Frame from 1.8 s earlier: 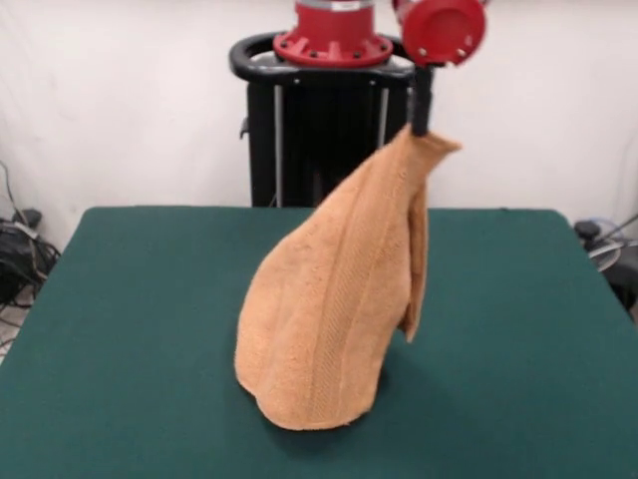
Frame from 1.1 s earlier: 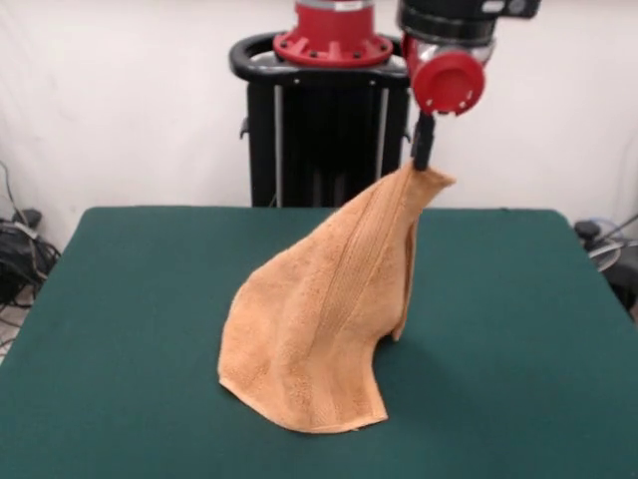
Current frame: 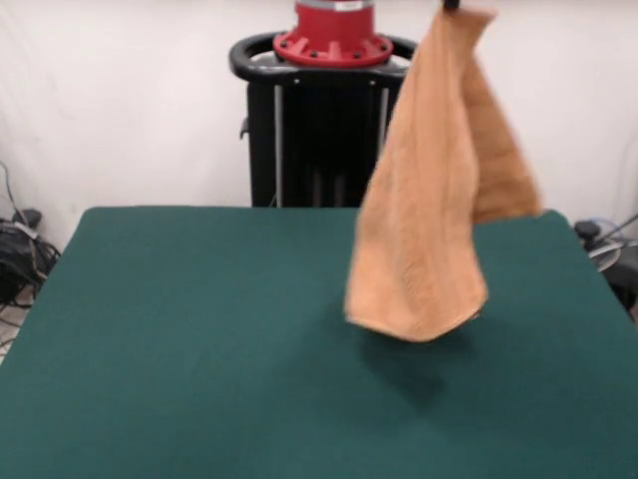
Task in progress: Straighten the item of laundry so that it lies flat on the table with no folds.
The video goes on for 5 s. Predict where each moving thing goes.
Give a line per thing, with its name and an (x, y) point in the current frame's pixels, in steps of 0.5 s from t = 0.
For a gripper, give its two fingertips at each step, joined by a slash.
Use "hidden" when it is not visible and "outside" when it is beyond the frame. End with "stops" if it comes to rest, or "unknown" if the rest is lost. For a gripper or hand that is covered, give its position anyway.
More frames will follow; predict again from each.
orange towel: (437, 190) (455, 172) (482, 222) (503, 319) (473, 341) (425, 315) (380, 296) (324, 269) (269, 245) (262, 243) (258, 259)
gripper: (438, 13)/(438, 13) outside outside (530, 99)/(530, 99) (505, 141)/(505, 141) (435, 142)/(435, 142) (347, 137)/(347, 137) (277, 109)/(277, 109) (228, 85)/(228, 85) (244, 110)/(244, 110) (260, 127)/(253, 115)

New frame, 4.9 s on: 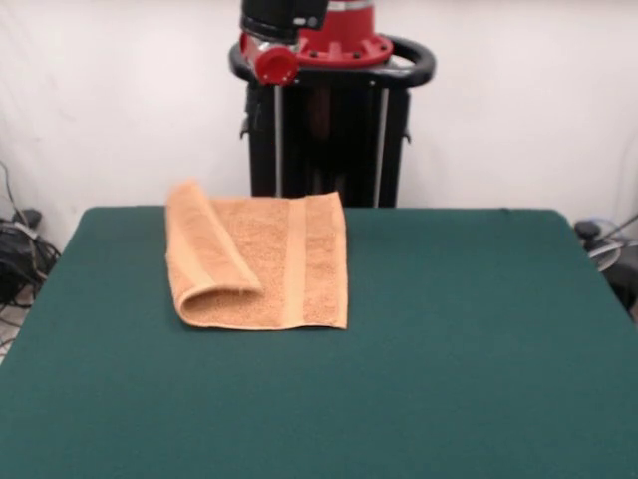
gripper: (259, 127)/(253, 117) (269, 123)/(264, 112) (273, 138)/(268, 125) (280, 172)/(273, 158) (262, 190)/(256, 176) (242, 200)/(237, 186) (237, 210)/(230, 195) (236, 210)/(229, 196) (235, 210)/(228, 196) (229, 207)/(222, 193) (208, 204)/(205, 190)

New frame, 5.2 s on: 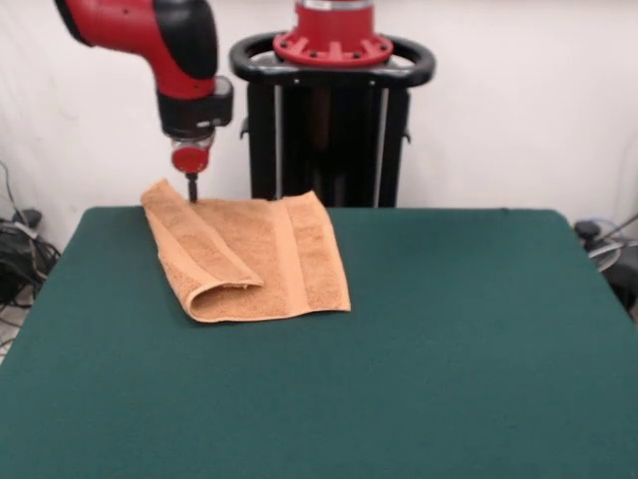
gripper: (201, 202)/(199, 188) (189, 197)/(188, 181) (199, 206)/(196, 190) (202, 220)/(196, 204) (195, 241)/(189, 224) (194, 243)/(188, 226) (194, 244)/(188, 226) (194, 244)/(189, 225) (185, 249)/(183, 229) (164, 259)/(165, 239) (162, 279)/(165, 259)

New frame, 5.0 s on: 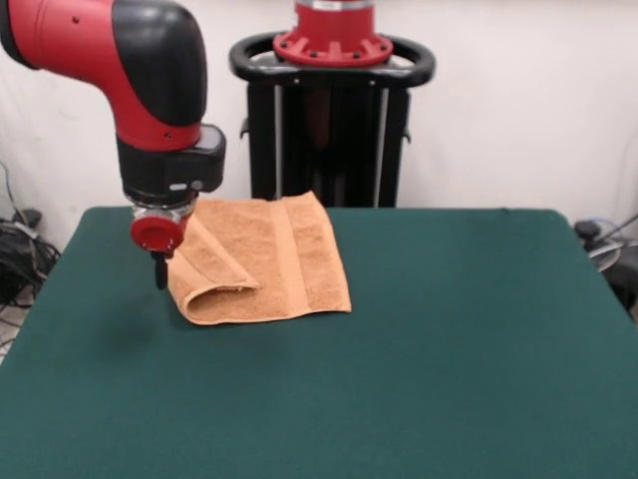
gripper: (162, 280)/(165, 259) (186, 305)/(188, 283) (221, 318)/(221, 296) (243, 314)/(241, 292) (243, 307)/(241, 285) (255, 295)/(253, 273) (275, 296)/(271, 275) (278, 298)/(273, 277) (282, 282)/(278, 263) (276, 262)/(273, 244) (245, 252)/(243, 233)

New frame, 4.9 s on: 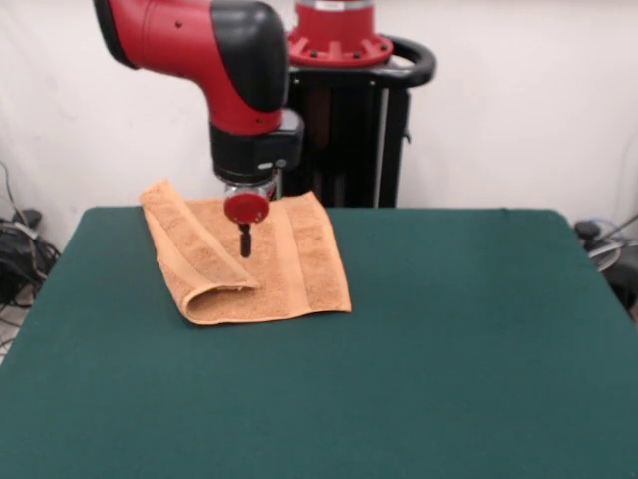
gripper: (248, 253)/(247, 234) (239, 250)/(238, 231) (254, 260)/(251, 241) (238, 262)/(235, 244) (217, 257)/(216, 239) (216, 258)/(215, 240) (221, 262)/(219, 244) (223, 270)/(221, 252) (222, 272)/(219, 254) (215, 268)/(215, 268) (215, 268)/(215, 268)

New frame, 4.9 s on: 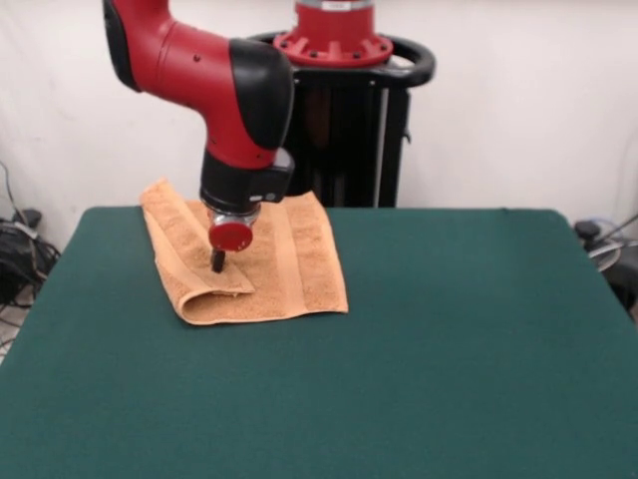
gripper: (215, 268)/(215, 268) (213, 267)/(213, 267) (157, 224)/(157, 224) (127, 183)/(127, 183) (153, 210)/(151, 196) (157, 221)/(156, 207) (170, 245)/(168, 230) (172, 262)/(171, 246) (171, 269)/(172, 252) (168, 271)/(171, 255) (158, 278)/(163, 261)

